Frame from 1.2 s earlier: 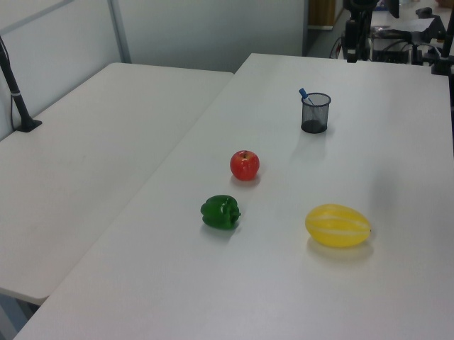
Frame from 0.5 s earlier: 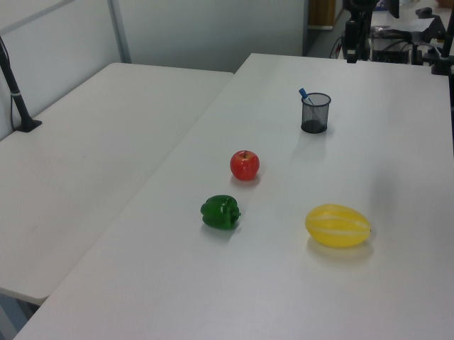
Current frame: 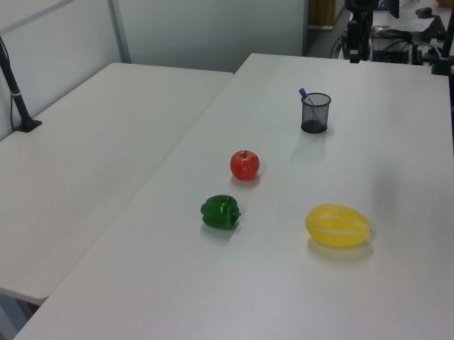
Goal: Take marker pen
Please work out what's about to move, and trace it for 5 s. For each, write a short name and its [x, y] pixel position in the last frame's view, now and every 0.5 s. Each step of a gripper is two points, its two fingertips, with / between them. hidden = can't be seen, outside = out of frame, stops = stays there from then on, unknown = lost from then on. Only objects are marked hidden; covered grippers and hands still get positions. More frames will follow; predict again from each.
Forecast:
blue and white marker pen: [312, 108] [312, 108] [312, 108] [312, 108] [312, 108] [312, 108] [312, 109] [312, 109] [312, 107] [314, 99] [315, 82]
gripper: [363, 47]/[355, 62] [372, 39]/[364, 52] [364, 30]/[353, 42] [337, 43]/[325, 56] [318, 69]/[307, 82] [305, 87]/[296, 100] [302, 91]/[297, 98] [302, 93]/[299, 97] [301, 91]/[299, 94] [302, 87]/[300, 90] [303, 55]/[301, 57]

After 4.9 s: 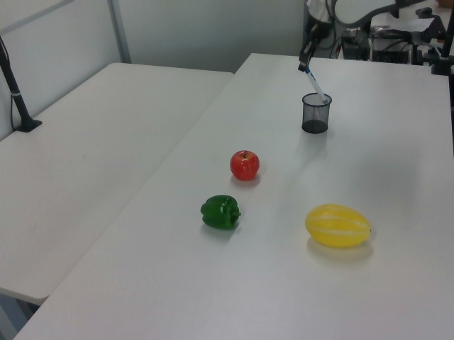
blue and white marker pen: [316, 84] [314, 77] [322, 94] [337, 118] [340, 142] [334, 161] [328, 174] [324, 180] stops
gripper: [303, 66]/[301, 69] [303, 41]/[301, 44] [303, 77]/[301, 80] [319, 107]/[318, 110] [322, 130]/[320, 133] [314, 151]/[313, 154] [310, 154]/[307, 160] [310, 141]/[302, 159] [311, 106]/[303, 123] [345, 59]/[334, 74] [354, 50]/[342, 65]

